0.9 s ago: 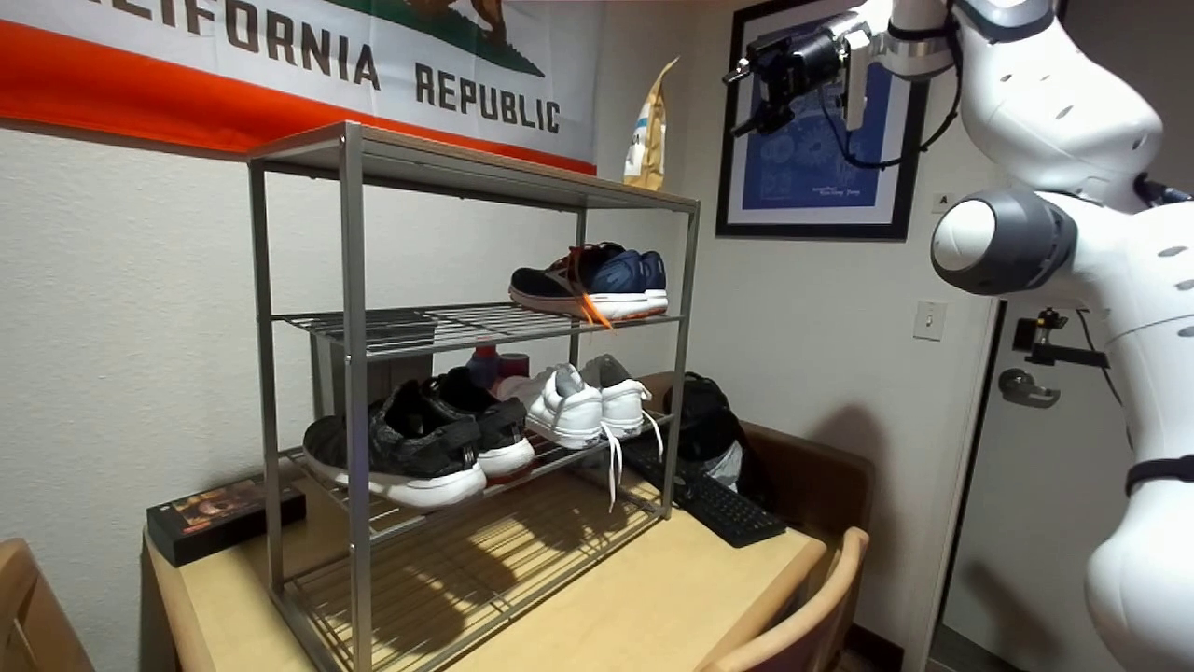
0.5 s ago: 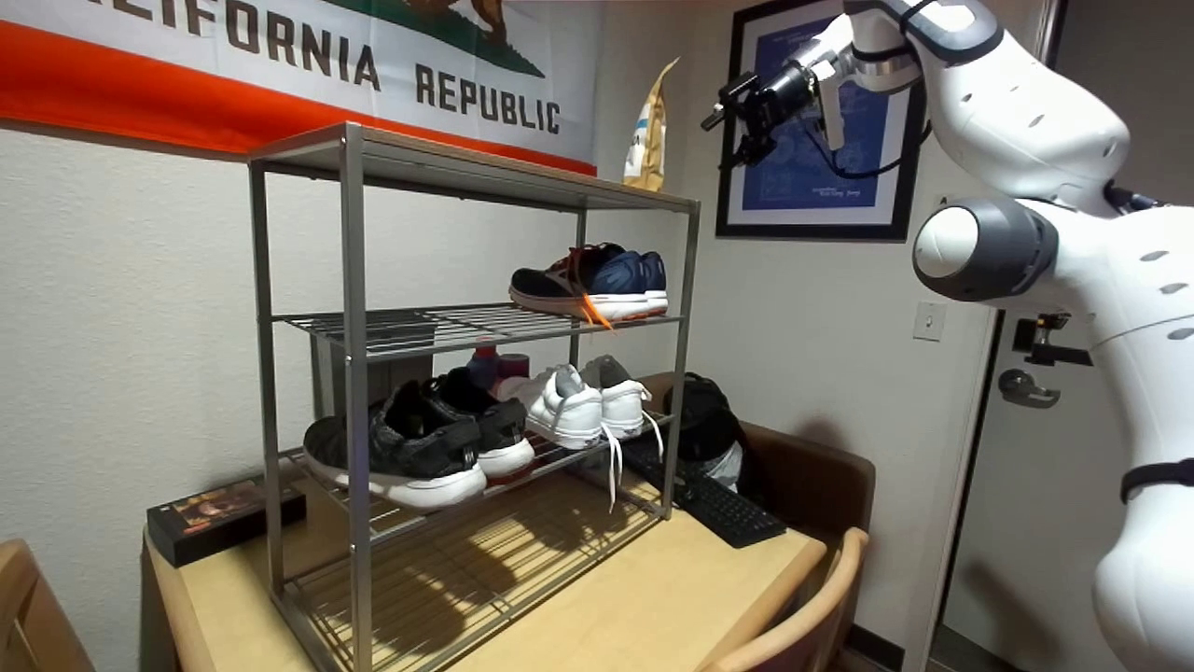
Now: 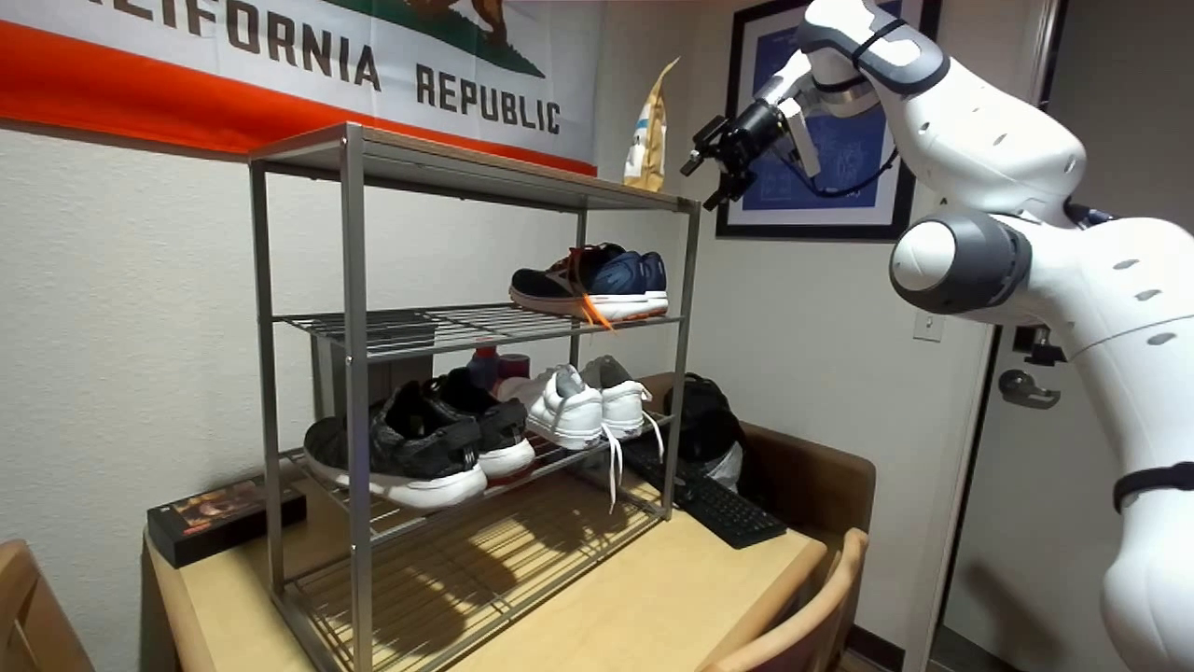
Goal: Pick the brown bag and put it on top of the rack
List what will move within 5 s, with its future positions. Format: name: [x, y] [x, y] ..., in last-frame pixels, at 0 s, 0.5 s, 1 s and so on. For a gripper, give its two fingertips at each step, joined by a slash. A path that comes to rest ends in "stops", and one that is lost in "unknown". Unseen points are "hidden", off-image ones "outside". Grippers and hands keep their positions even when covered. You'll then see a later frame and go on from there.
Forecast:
gripper: [703, 206]/[683, 174] [703, 209]/[683, 177] [697, 219]/[673, 191] [694, 222]/[670, 194] [693, 228]/[667, 204] [683, 239]/[653, 222] [683, 236]/[654, 222] [702, 207]/[677, 193] [713, 190]/[690, 175] [714, 192]/[693, 176] [699, 222]/[675, 214]

